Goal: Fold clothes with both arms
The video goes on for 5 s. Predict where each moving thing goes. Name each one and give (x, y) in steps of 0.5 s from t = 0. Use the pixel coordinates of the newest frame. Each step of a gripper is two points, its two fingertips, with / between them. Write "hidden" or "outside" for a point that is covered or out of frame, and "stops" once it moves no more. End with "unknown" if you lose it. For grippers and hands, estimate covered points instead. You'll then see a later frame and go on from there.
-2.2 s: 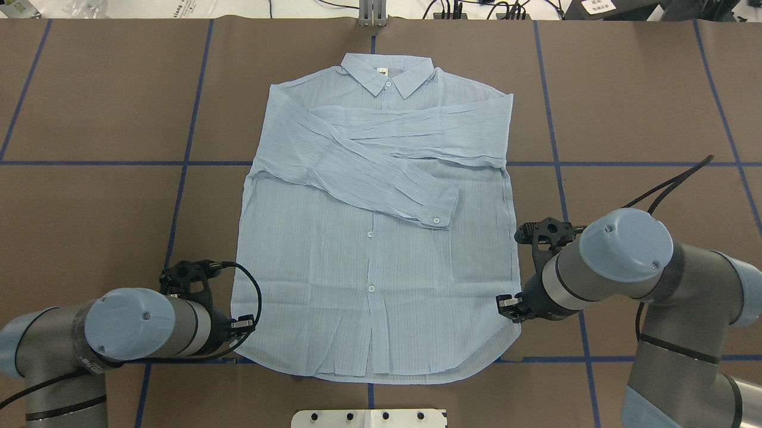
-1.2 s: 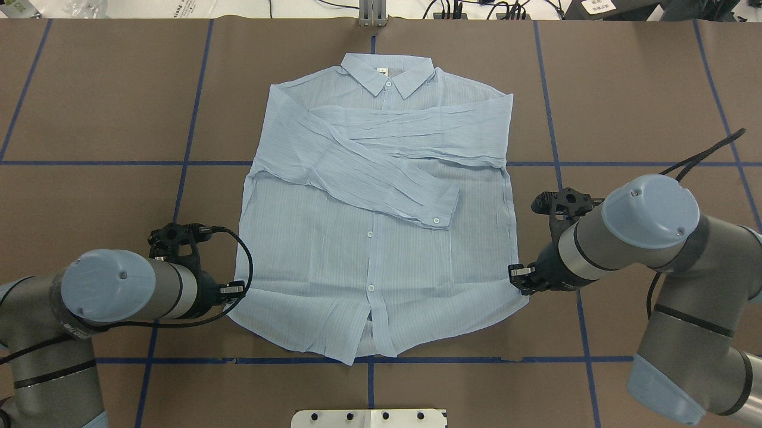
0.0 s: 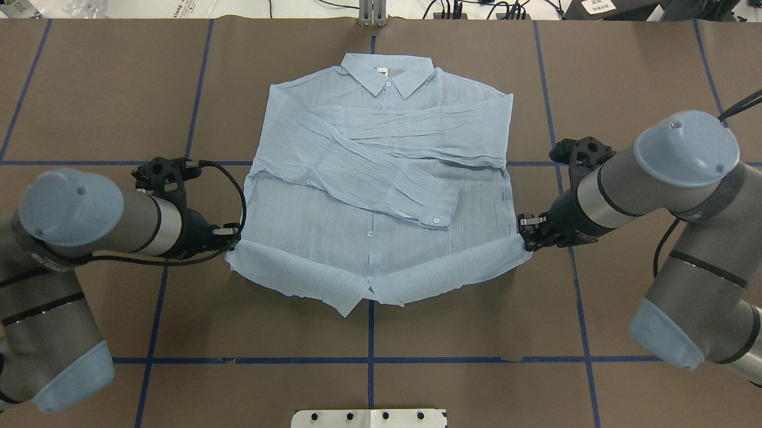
light blue button-up shirt: (381, 187) (378, 161) (381, 149) (382, 140) stops
robot's left gripper: (220, 220)/(220, 220) (225, 170)/(225, 170) (241, 129)/(241, 129) (244, 91)/(244, 91) (255, 79)/(255, 79) (264, 74)/(264, 74) (259, 78)/(259, 78) (260, 79)/(260, 78) (252, 80)/(268, 75) (242, 79)/(278, 66) (244, 77)/(280, 63)
robot's right gripper: (523, 225)/(523, 225) (516, 168)/(516, 168) (523, 120)/(523, 120) (518, 96)/(518, 96) (517, 93)/(517, 93) (514, 87)/(514, 87) (519, 87)/(519, 87) (518, 88)/(518, 88) (509, 88)/(531, 96) (500, 98)/(539, 111) (497, 151)/(536, 162)

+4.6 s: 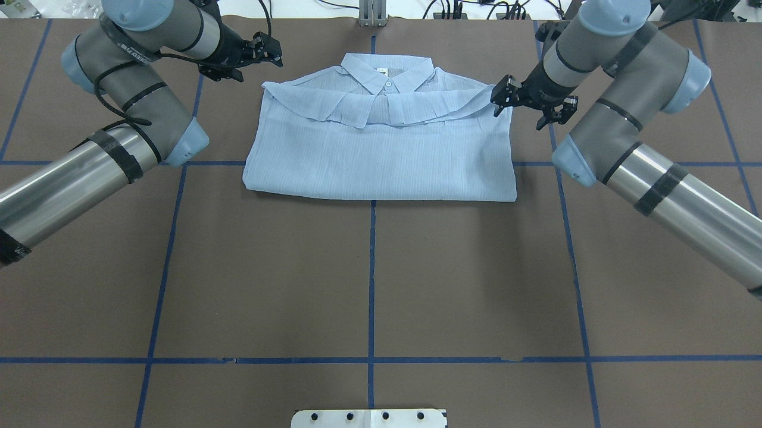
light blue button-up shirt: (385, 136) (385, 136) (385, 136) (385, 136) (385, 136) (385, 136) (393, 144) (421, 173) (452, 240) (467, 288) (469, 296)
robot's left gripper: (244, 77)/(279, 64) (243, 78)/(279, 64) (242, 78)/(278, 65) (241, 79)/(276, 66) (238, 82)/(272, 69) (240, 82)/(271, 70) (242, 79)/(272, 67) (239, 81)/(269, 68) (237, 85)/(267, 72) (238, 91)/(268, 77) (256, 114)/(289, 100)
robot's right gripper: (497, 113)/(536, 125) (497, 161)/(536, 171) (487, 188)/(525, 196) (490, 185)/(526, 192) (493, 187)/(521, 193) (505, 190)/(506, 190) (519, 200)/(519, 200) (545, 252)/(545, 252) (551, 352)/(551, 352) outside (507, 396)/(533, 390)

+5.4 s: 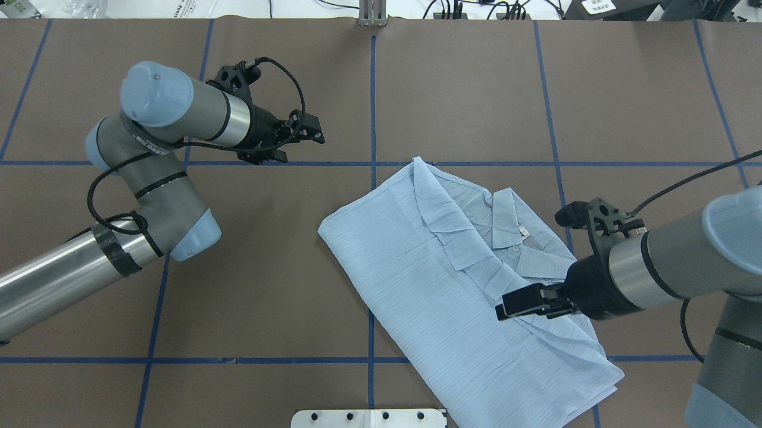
light blue button-up shirt: (469, 296) (469, 296) (469, 296) (469, 296) (464, 290) (437, 265) (411, 239) (392, 221) (388, 217) (384, 213) (383, 212)
robot's left gripper: (286, 155)/(320, 139) (312, 218)/(347, 199) (318, 242)/(351, 225) (321, 241)/(347, 228) (336, 233)/(336, 233) (316, 190)/(316, 189) (307, 131)/(307, 131) (313, 90)/(313, 90) (311, 83)/(319, 78) (296, 93)/(327, 78) (261, 115)/(298, 99)
robot's right gripper: (498, 317)/(542, 315) (504, 267)/(548, 270) (501, 260)/(545, 264) (502, 259)/(546, 263) (502, 257)/(546, 261) (504, 253)/(548, 258) (501, 245)/(545, 250) (497, 237)/(541, 241) (492, 228)/(536, 232) (461, 223)/(506, 226) (413, 252)/(461, 249)

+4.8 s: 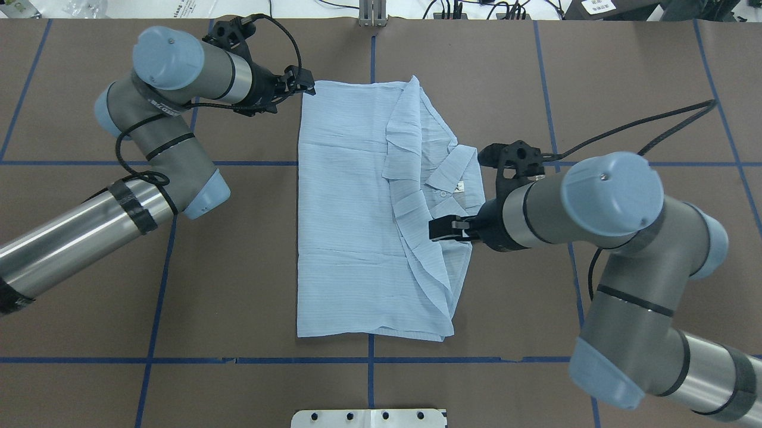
robot's left gripper: (277, 107)/(312, 91) (246, 124)/(283, 108) (243, 130)/(280, 115) (243, 134)/(280, 119) (245, 135)/(283, 119) (247, 134)/(285, 119) (247, 135)/(284, 120) (247, 135)/(284, 119) (248, 134)/(286, 118) (250, 136)/(287, 121) (258, 145)/(295, 129)
robot's right gripper: (433, 236)/(480, 237) (400, 268)/(447, 261) (402, 285)/(446, 274) (410, 286)/(453, 273) (417, 283)/(458, 268) (422, 278)/(464, 264) (418, 279)/(460, 264) (416, 286)/(458, 271) (421, 286)/(462, 270) (437, 273)/(478, 256) (482, 259)/(522, 241)

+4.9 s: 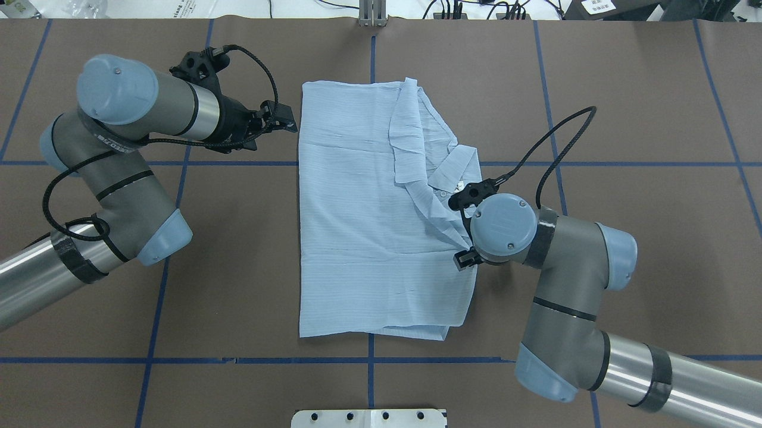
robot's left gripper: (257, 144)/(294, 128) (260, 147)/(297, 130) (259, 147)/(296, 131) (258, 149)/(295, 133) (258, 149)/(295, 133) (259, 148)/(296, 132) (260, 148)/(297, 132) (262, 149)/(299, 133) (266, 148)/(302, 132) (269, 144)/(306, 128) (273, 141)/(310, 125)
robot's right gripper: (474, 261)/(514, 243) (499, 248)/(540, 229) (453, 216)/(495, 198) (419, 205)/(459, 187) (417, 206)/(455, 188) (423, 207)/(460, 189) (447, 195)/(484, 177) (499, 171)/(537, 151) (479, 151)/(517, 130) (438, 140)/(475, 120) (416, 157)/(451, 137)

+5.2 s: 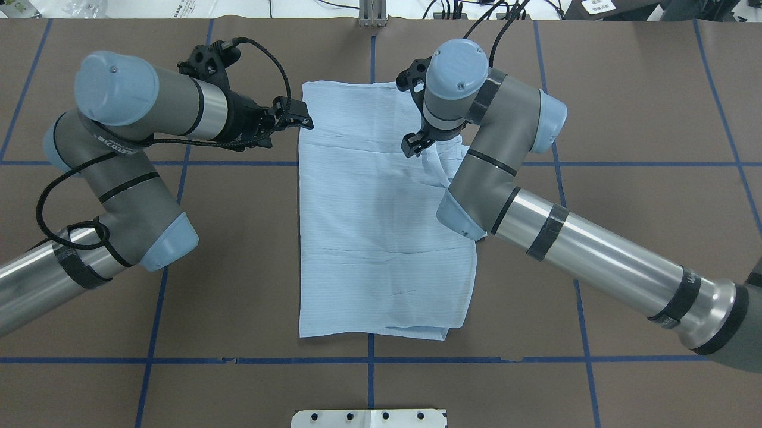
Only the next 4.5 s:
robot's left gripper: (274, 141)/(311, 124) (277, 139)/(315, 122) (281, 137)/(319, 119) (282, 136)/(320, 118) (285, 141)/(322, 122) (297, 198)/(336, 175) (314, 306)/(352, 282) (306, 346)/(343, 321) (293, 345)/(328, 323) (296, 344)/(329, 323)
robot's right gripper: (414, 168)/(449, 148) (426, 176)/(460, 156) (447, 165)/(481, 146) (461, 152)/(496, 133) (458, 145)/(494, 128) (465, 166)/(504, 154) (471, 202)/(513, 195) (470, 219)/(513, 214) stops

